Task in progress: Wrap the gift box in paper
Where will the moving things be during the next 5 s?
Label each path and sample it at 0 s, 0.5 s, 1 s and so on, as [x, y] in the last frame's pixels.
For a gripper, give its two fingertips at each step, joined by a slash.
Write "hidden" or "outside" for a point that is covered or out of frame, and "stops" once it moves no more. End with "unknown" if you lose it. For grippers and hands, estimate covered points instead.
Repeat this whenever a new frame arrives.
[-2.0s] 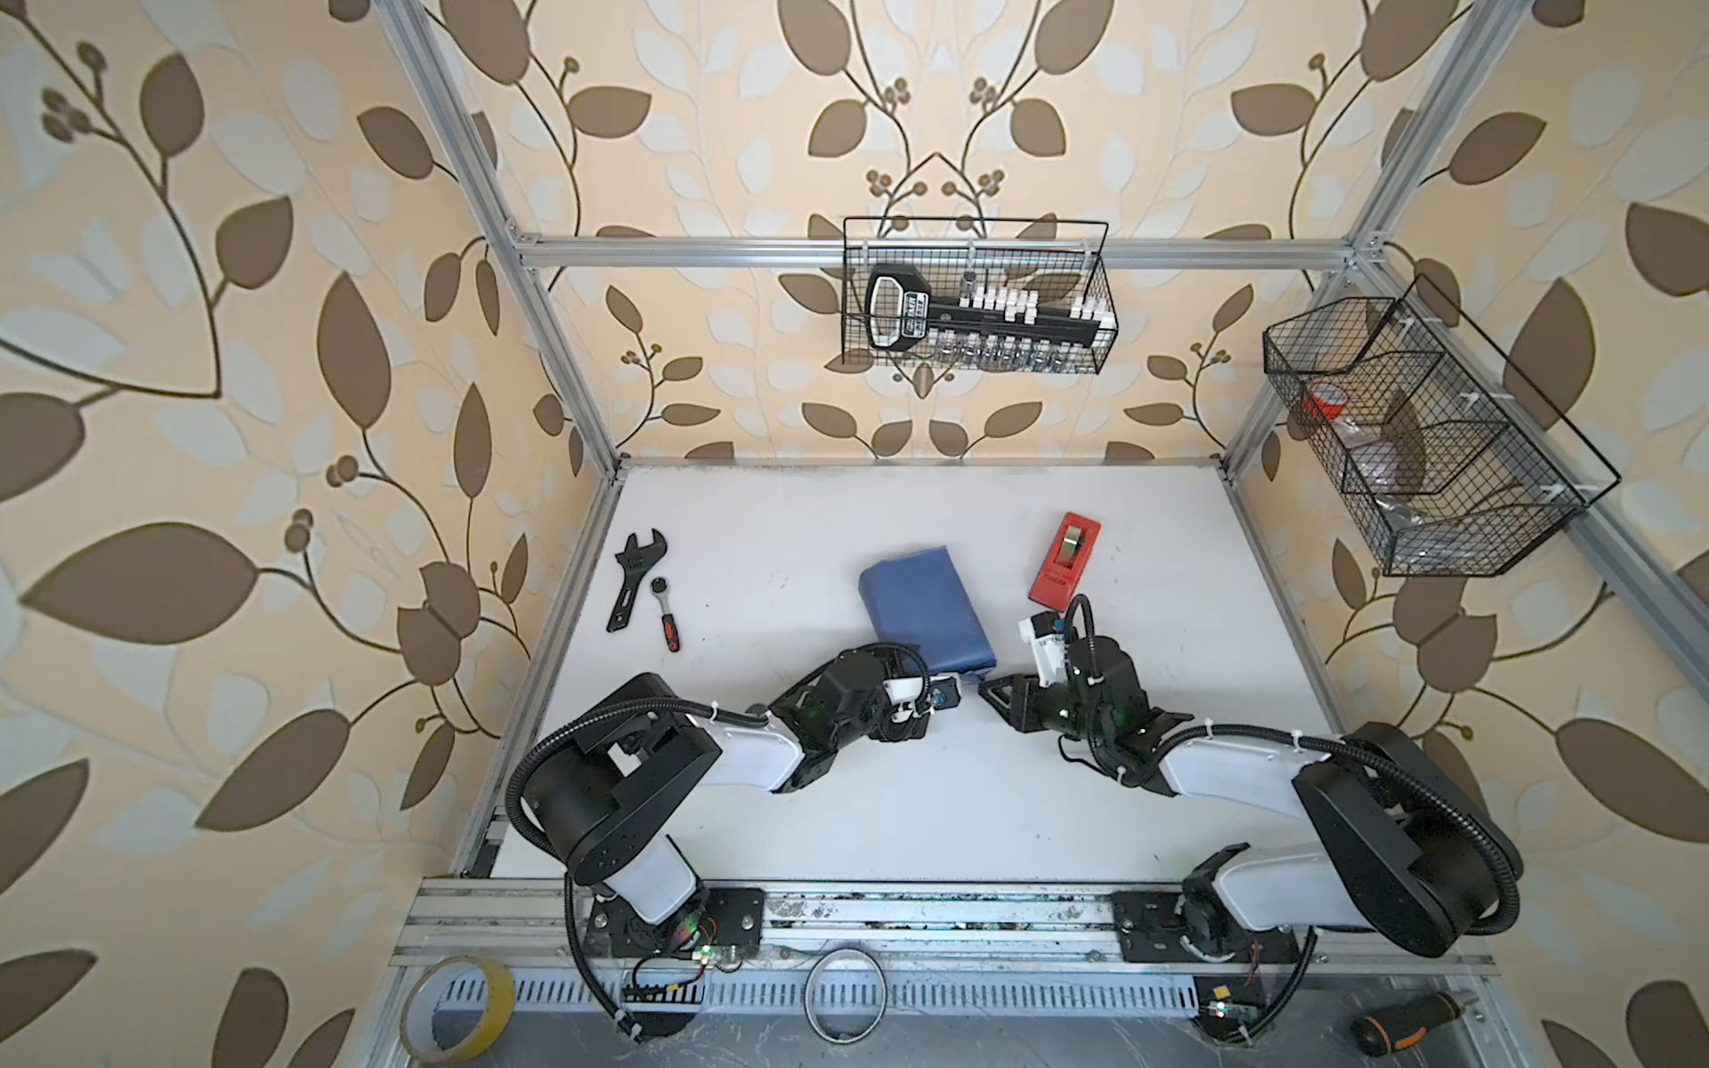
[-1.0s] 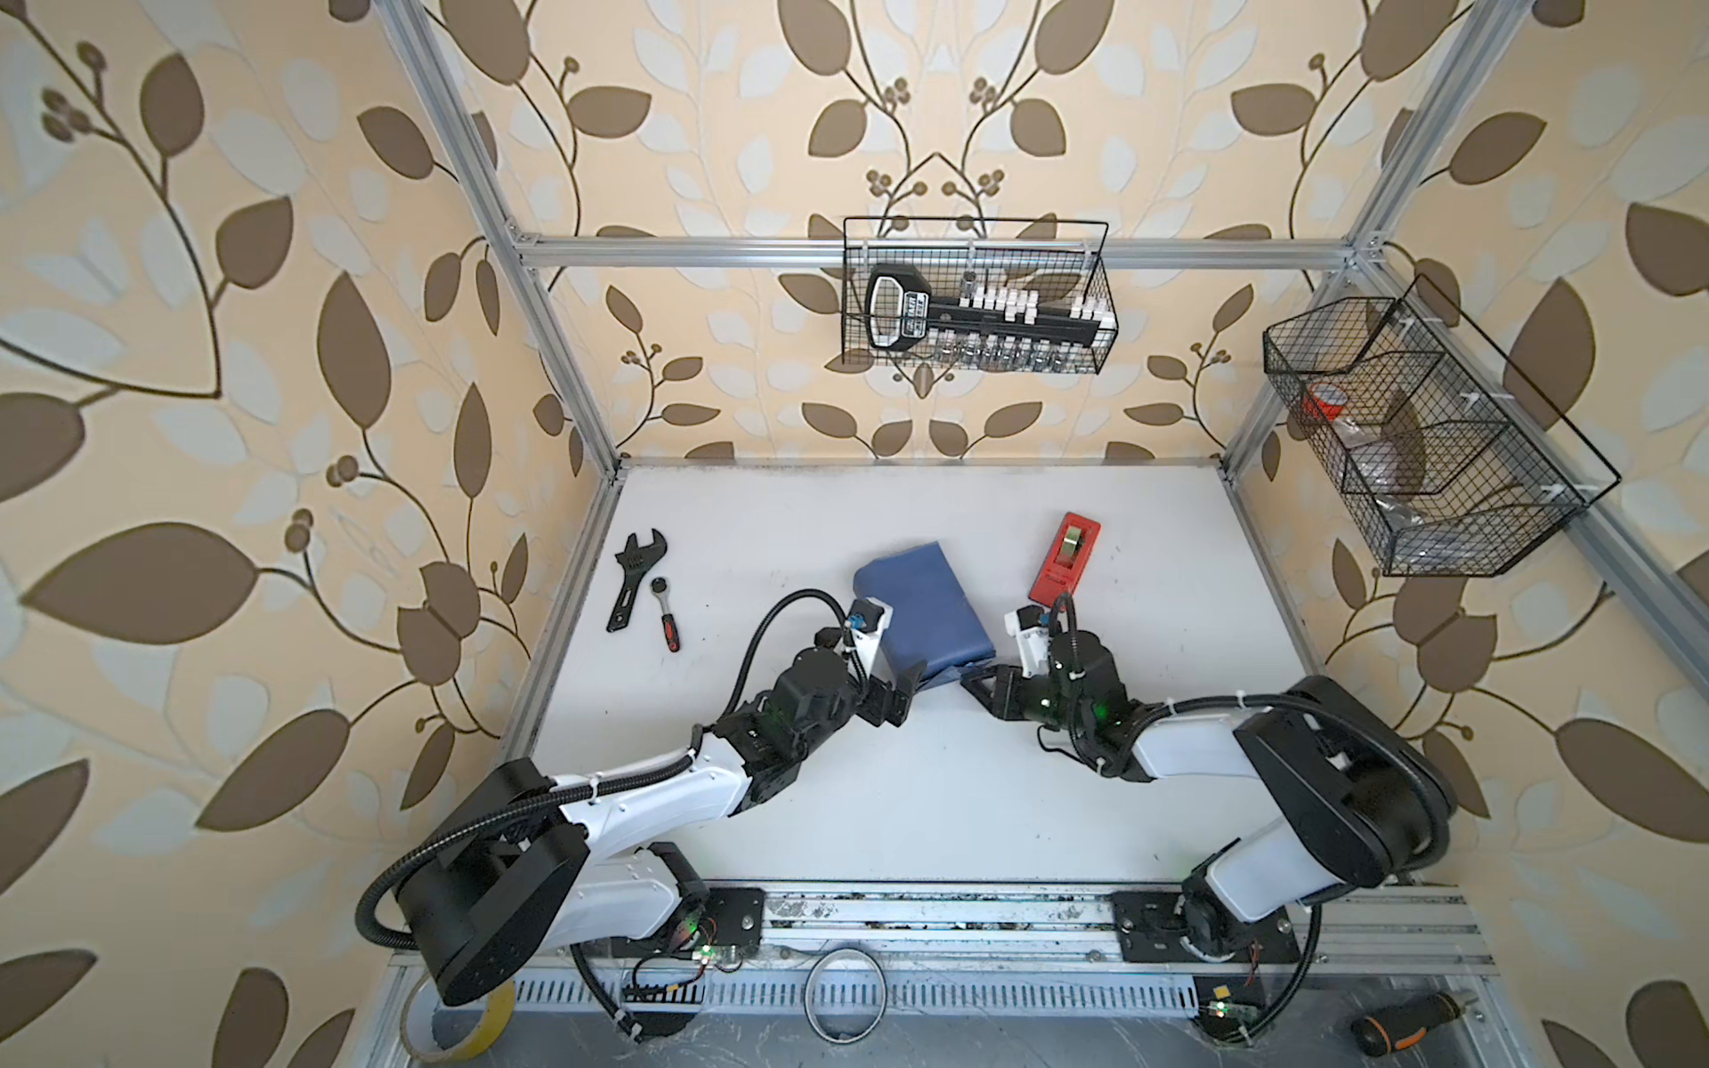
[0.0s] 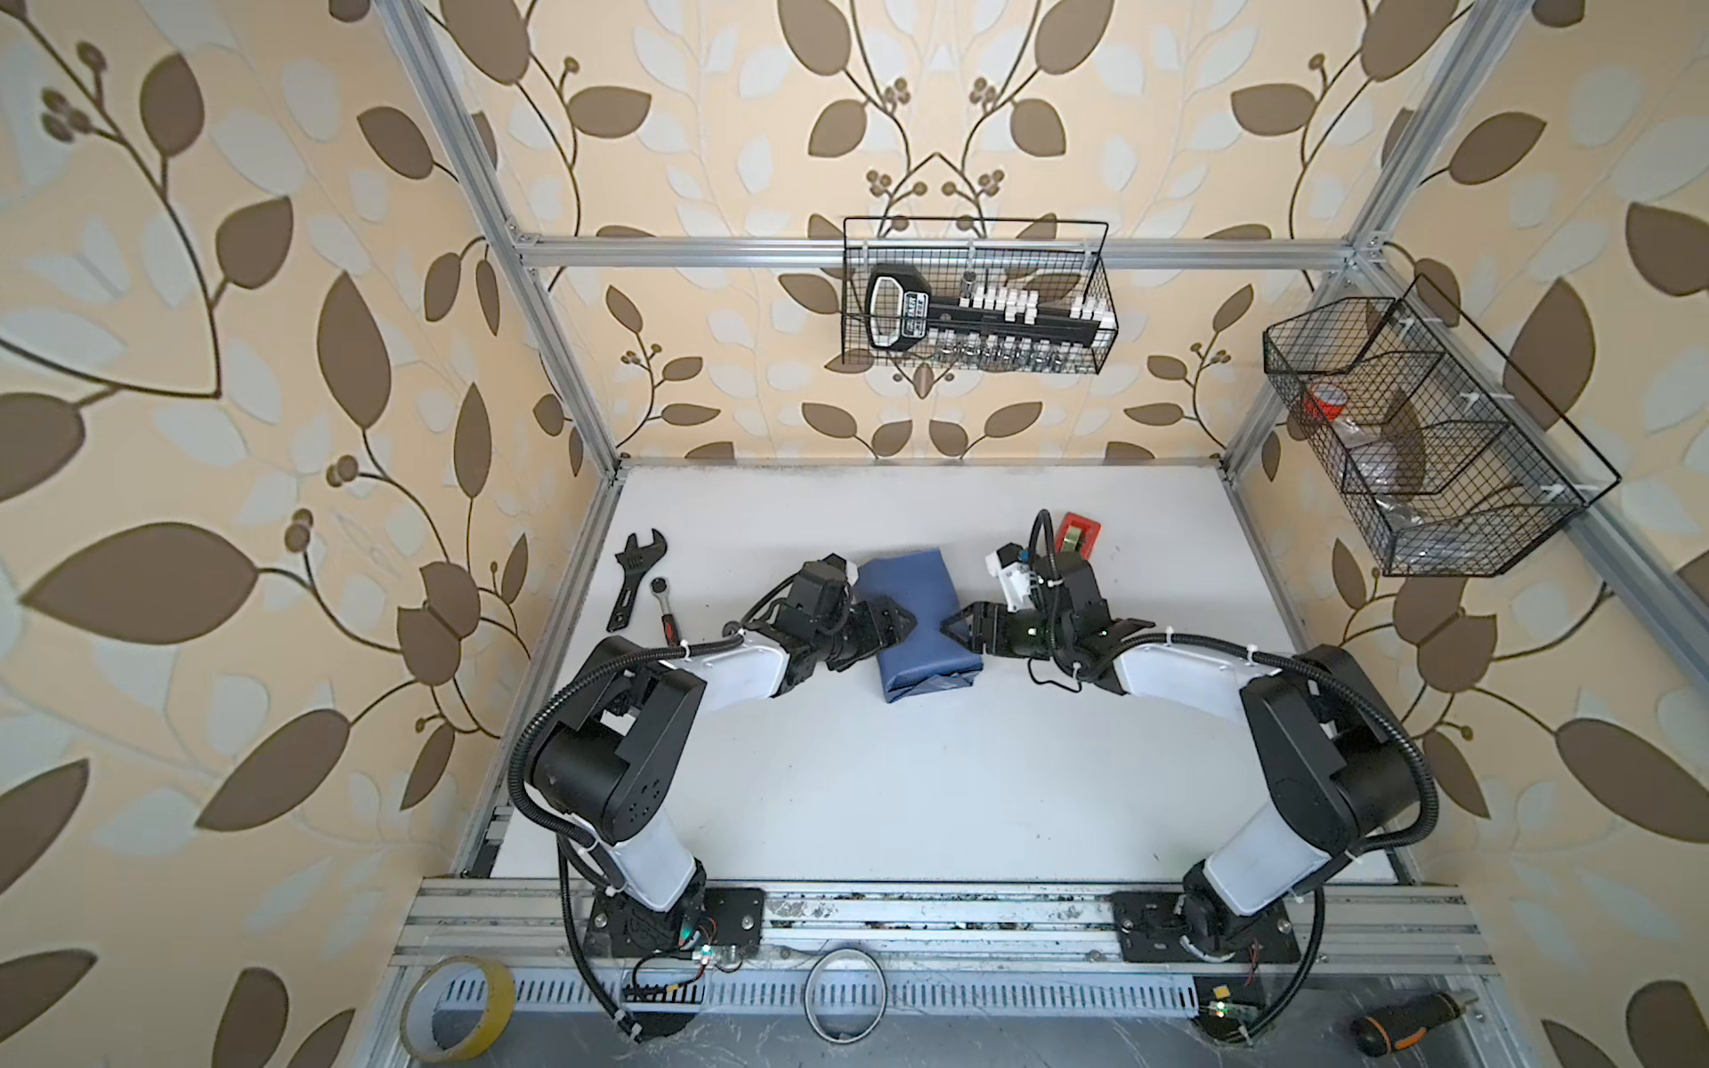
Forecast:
gift box in blue wrapping paper: [919, 622] [919, 639] [919, 646] [920, 632] [926, 618] [937, 627] [951, 651] [951, 630] [948, 617] [937, 619] [932, 619]
left gripper: [916, 622]/[887, 643] [908, 605]/[879, 630] [913, 604]/[876, 629] [919, 588]/[878, 616] [921, 570]/[880, 599] [927, 585]/[887, 614] [940, 619]/[903, 649] [940, 603]/[905, 633] stops
right gripper: [940, 627]/[972, 649] [946, 627]/[972, 649] [938, 623]/[972, 647] [936, 597]/[972, 623] [940, 577]/[975, 607] [953, 590]/[985, 625] [964, 609]/[996, 651] [961, 590]/[993, 635] [961, 582]/[993, 630] [964, 611]/[991, 654] [953, 619]/[980, 659]

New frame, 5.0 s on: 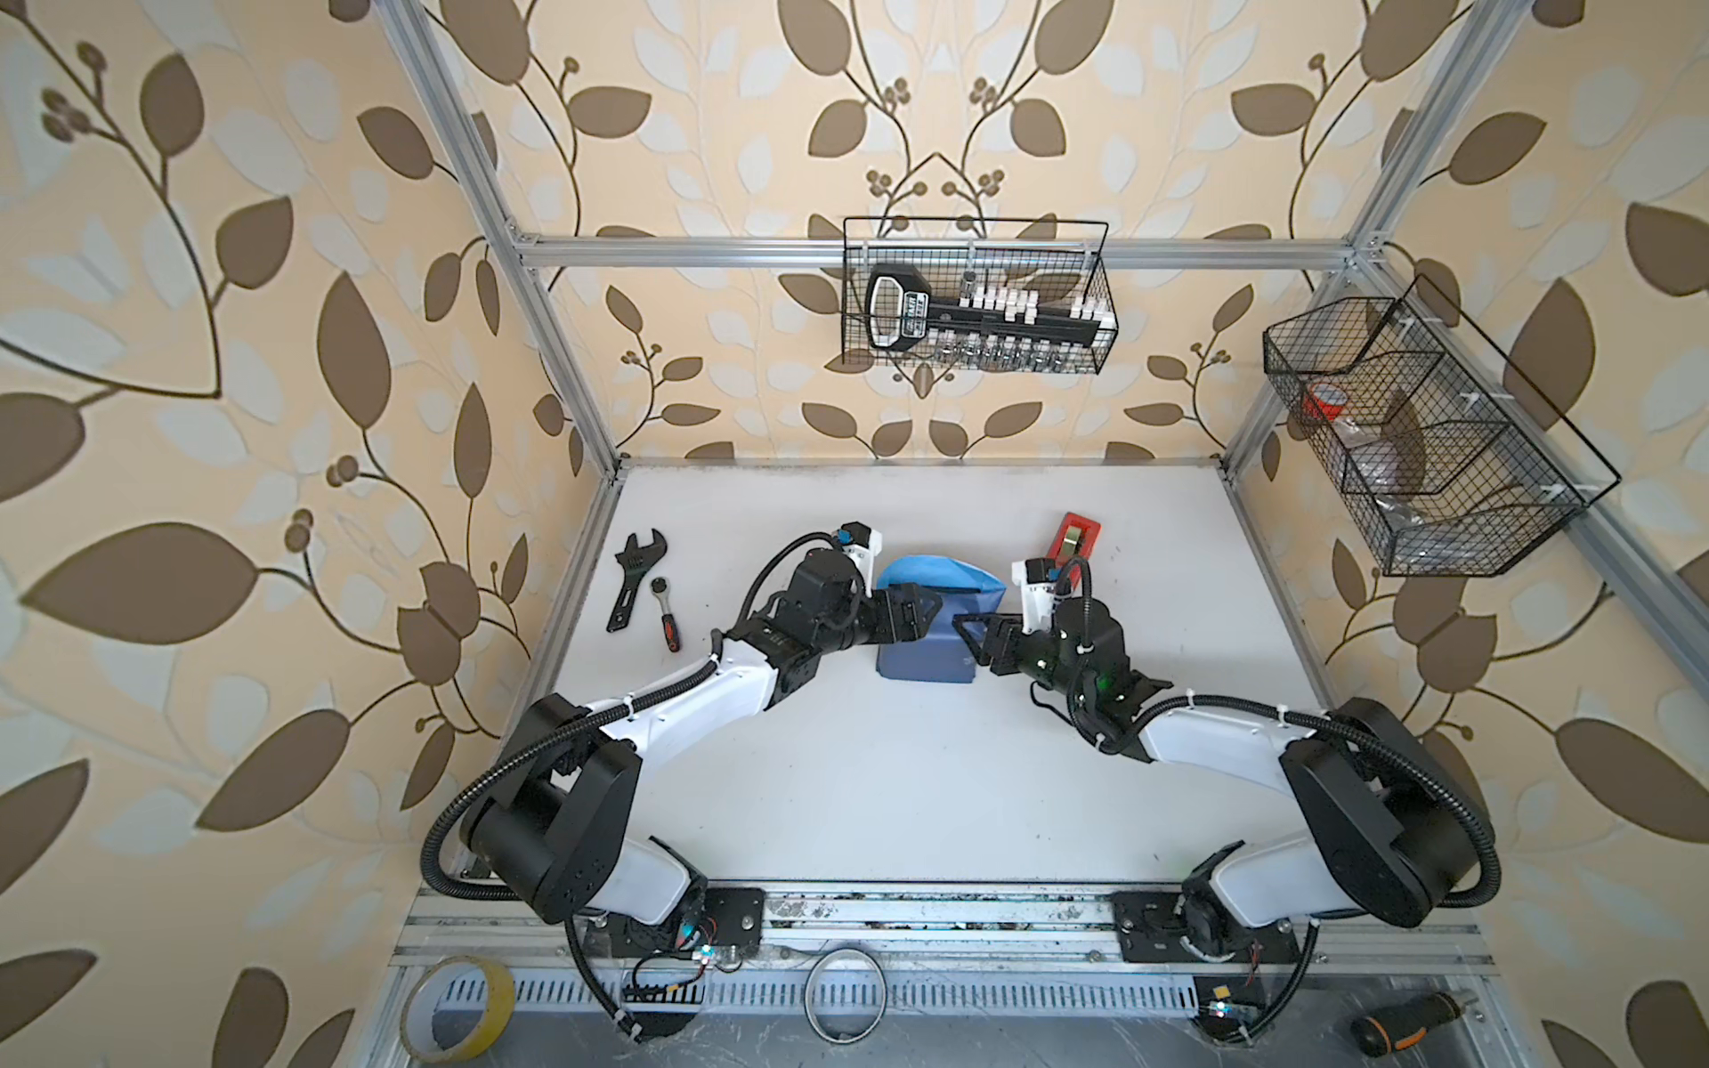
left gripper: [940, 606]/[903, 633] [922, 614]/[899, 640] [916, 600]/[894, 627] [915, 596]/[894, 623] stops
right gripper: [953, 619]/[980, 659] [949, 612]/[975, 649] [950, 601]/[974, 636] [948, 589]/[972, 627] [950, 586]/[972, 623] [951, 585]/[972, 622] [951, 584]/[972, 621] [952, 581]/[972, 618] [959, 579]/[974, 617] stops

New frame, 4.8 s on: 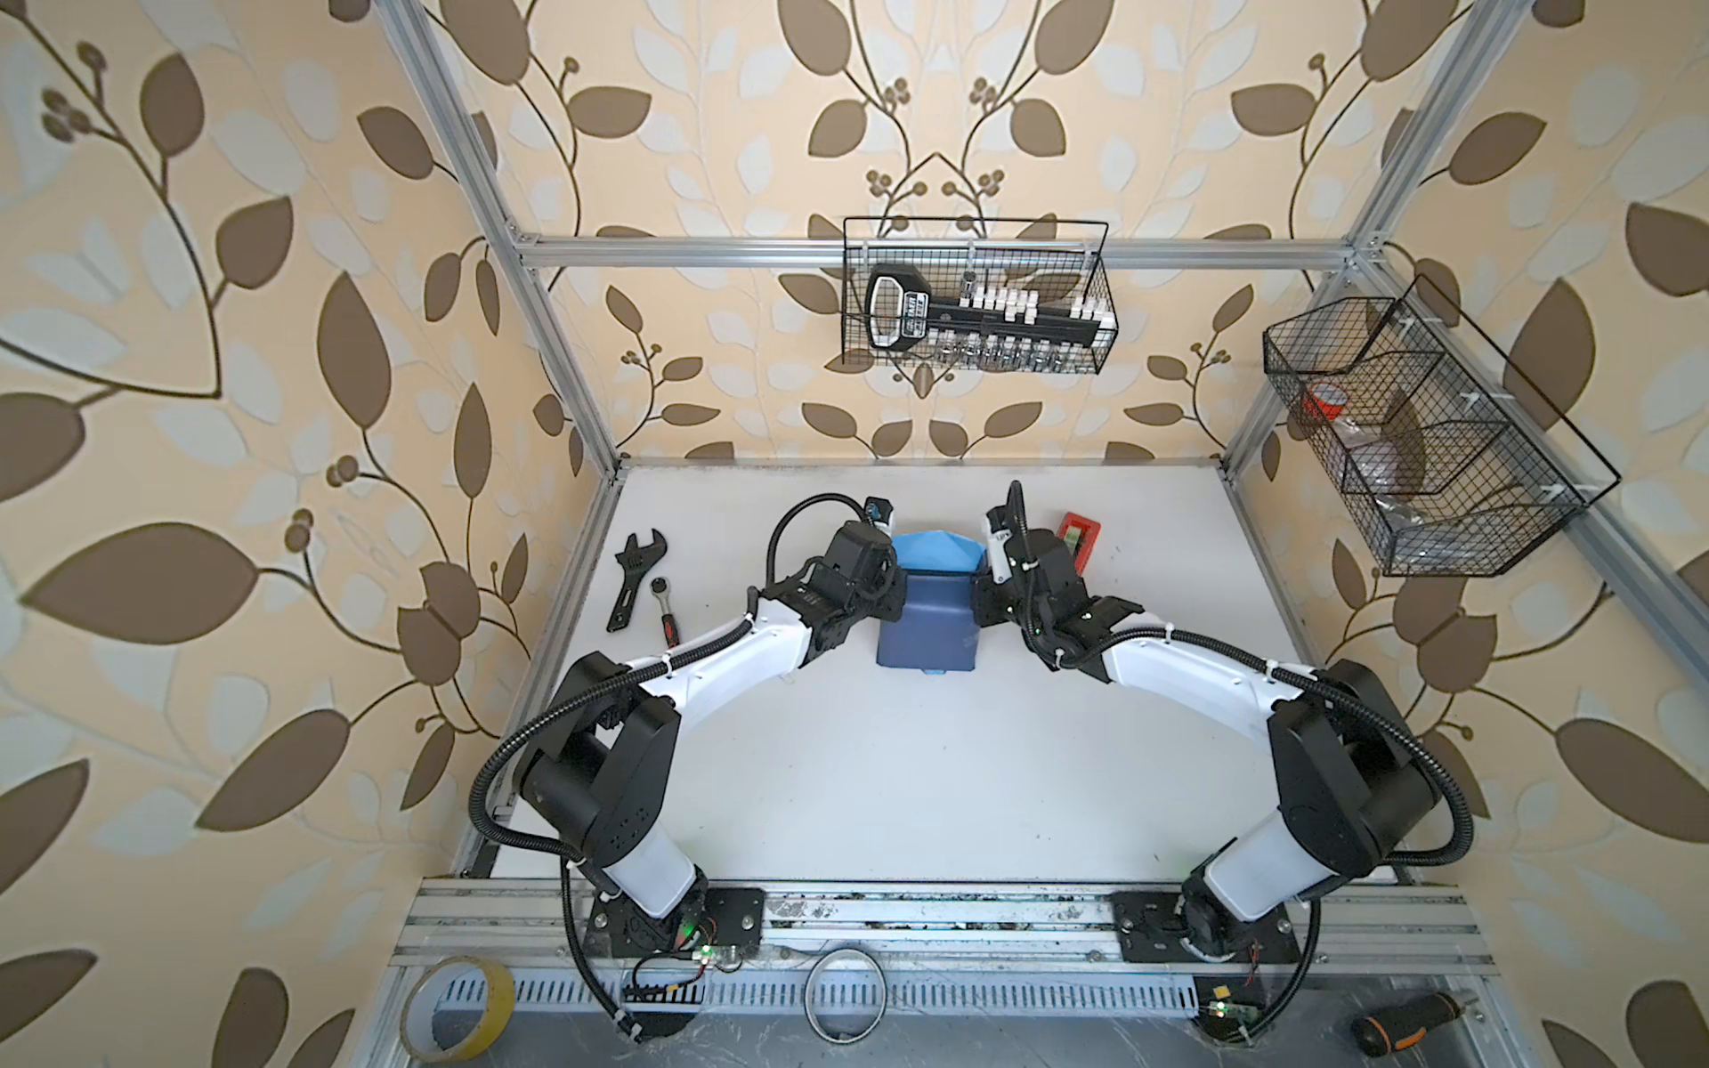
right gripper: [972, 579]/[980, 617] [969, 578]/[978, 614] [967, 577]/[977, 611] [967, 577]/[977, 611] [967, 577]/[977, 611] [967, 577]/[977, 611] [983, 554]/[1001, 588] [986, 566]/[1005, 595] [970, 571]/[989, 598] [958, 574]/[977, 598] [954, 574]/[972, 598]

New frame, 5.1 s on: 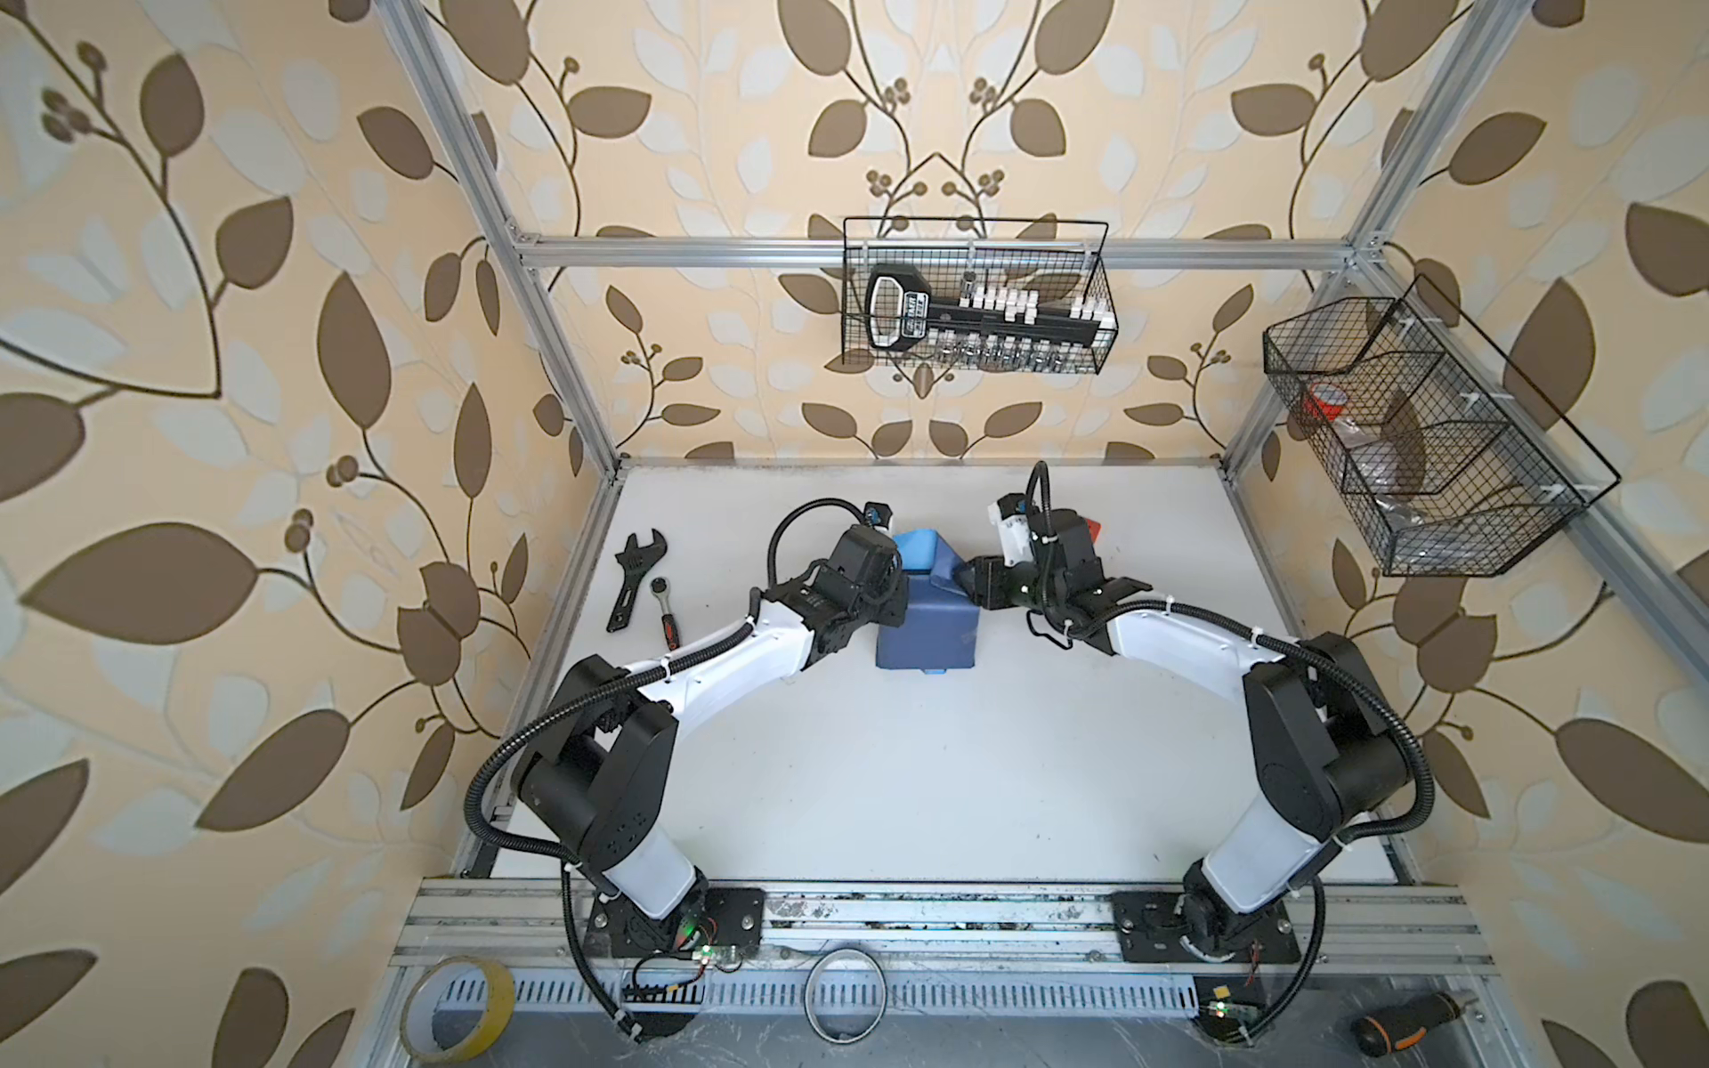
left gripper: [908, 585]/[897, 617] [892, 577]/[884, 603] [876, 569]/[871, 590] [897, 571]/[889, 593] stops

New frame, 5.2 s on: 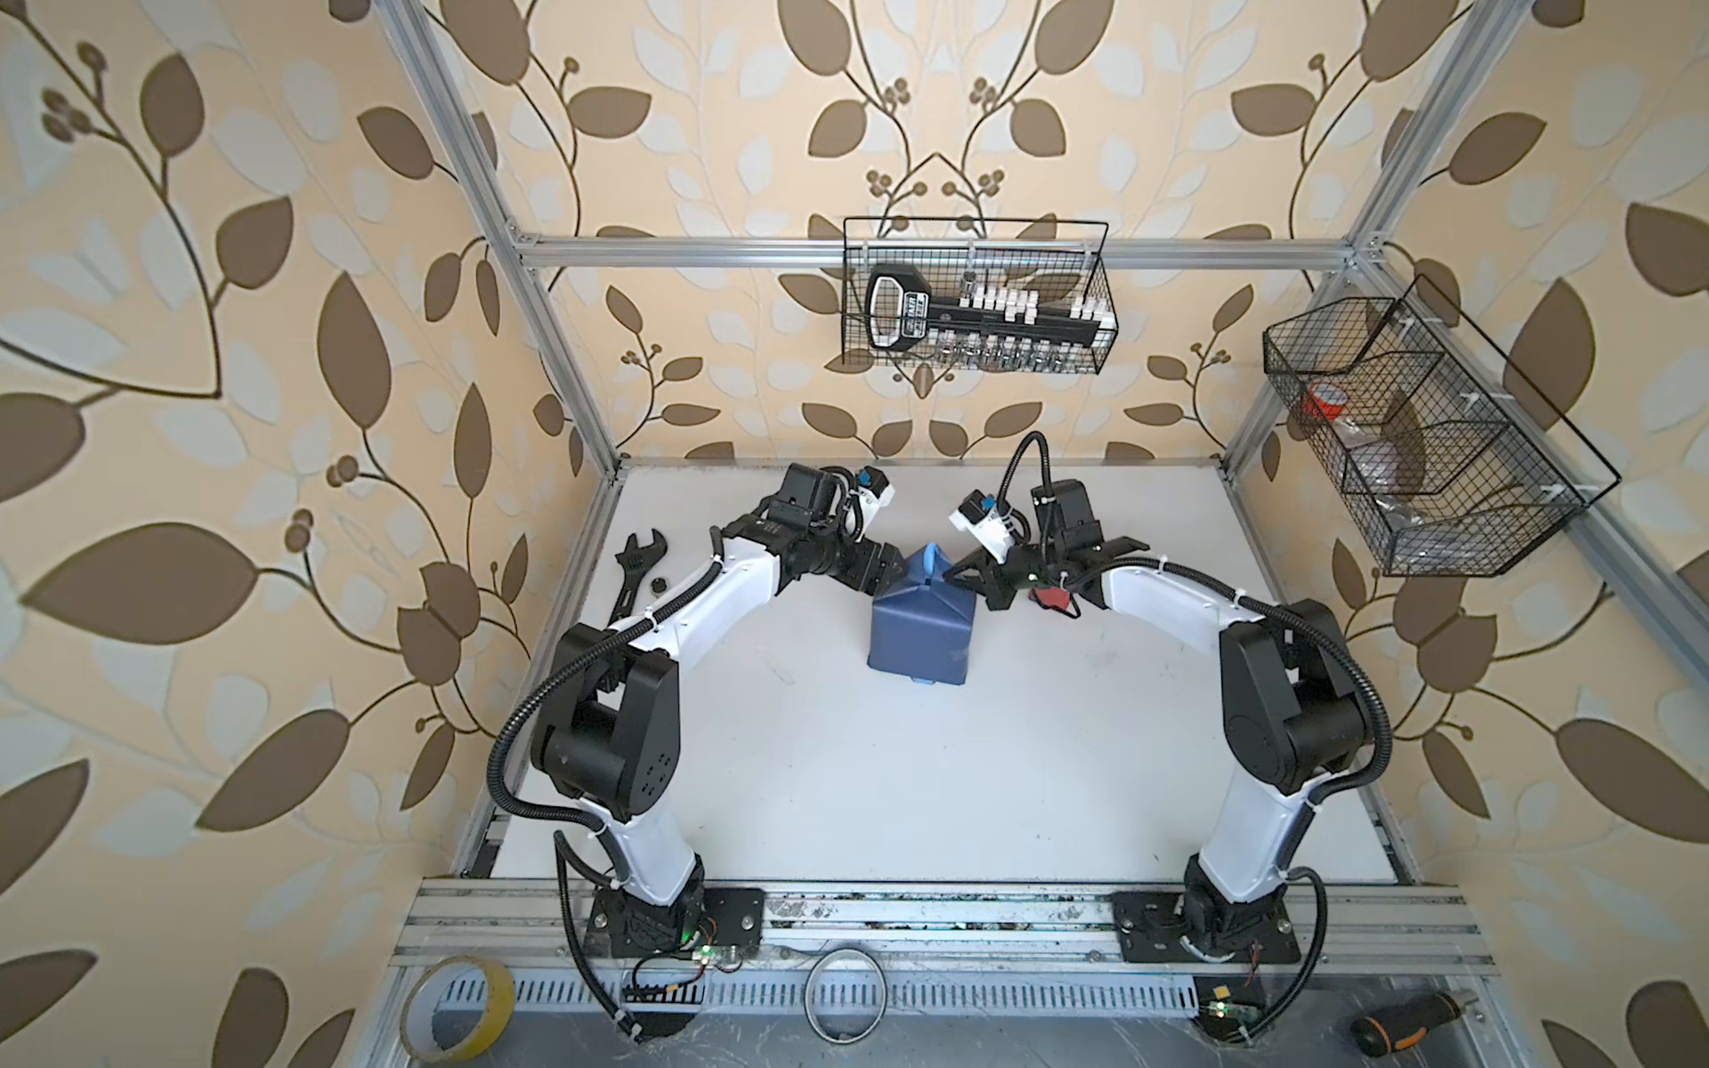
left gripper: [905, 569]/[894, 587] [896, 573]/[882, 594] [905, 570]/[883, 590] [924, 576]/[880, 589] [924, 572]/[874, 585] [912, 576]/[862, 608] [912, 584]/[861, 617] [913, 593]/[863, 625] [909, 583]/[871, 614] [904, 574]/[880, 604] [901, 569]/[886, 597]

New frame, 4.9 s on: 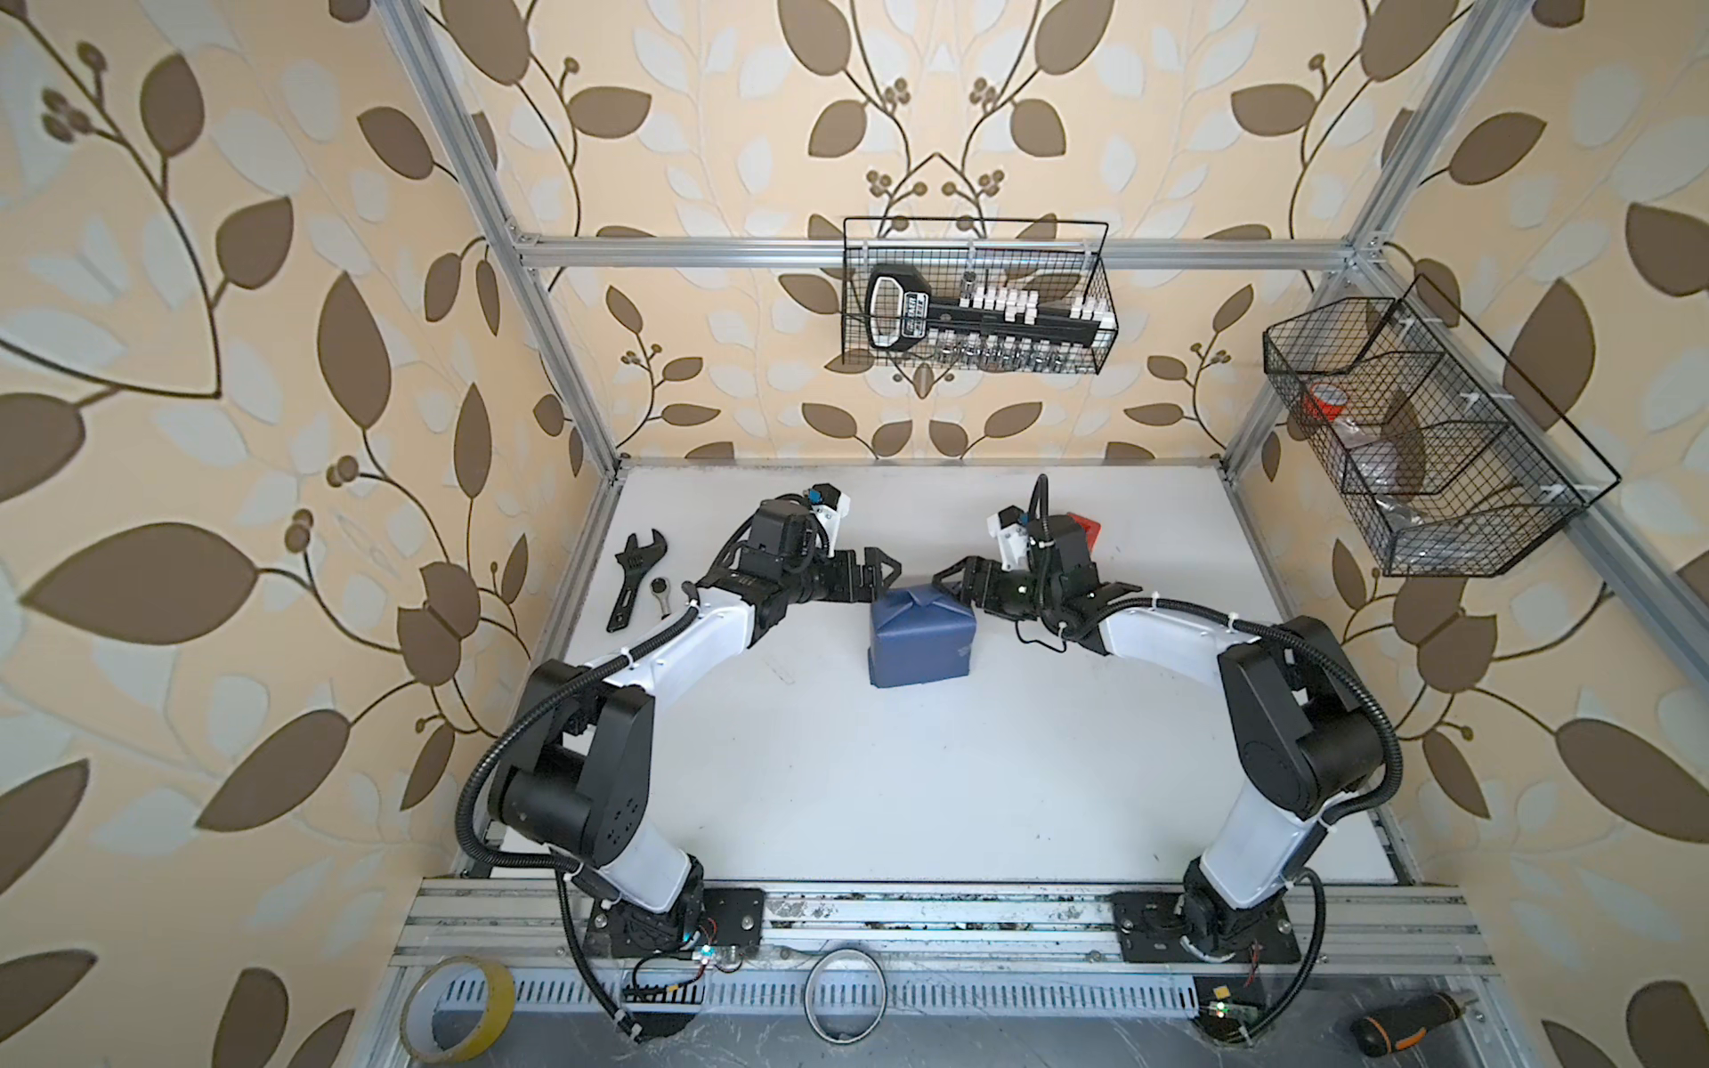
left gripper: [900, 566]/[887, 595] [904, 579]/[883, 605] [905, 585]/[880, 610] [905, 585]/[879, 611] [901, 587]/[872, 615] [900, 590]/[865, 621] [916, 603]/[865, 641] [916, 609]/[863, 646] [913, 622]/[868, 657] [919, 629]/[872, 663] [925, 635]/[876, 670]
right gripper: [932, 579]/[969, 603] [932, 579]/[969, 603] [929, 576]/[966, 600] [920, 577]/[959, 601] [920, 590]/[960, 615] [923, 601]/[964, 628] [921, 603]/[964, 630] [921, 603]/[964, 630] [921, 609]/[964, 635] [925, 615]/[966, 644] [929, 622]/[968, 653]

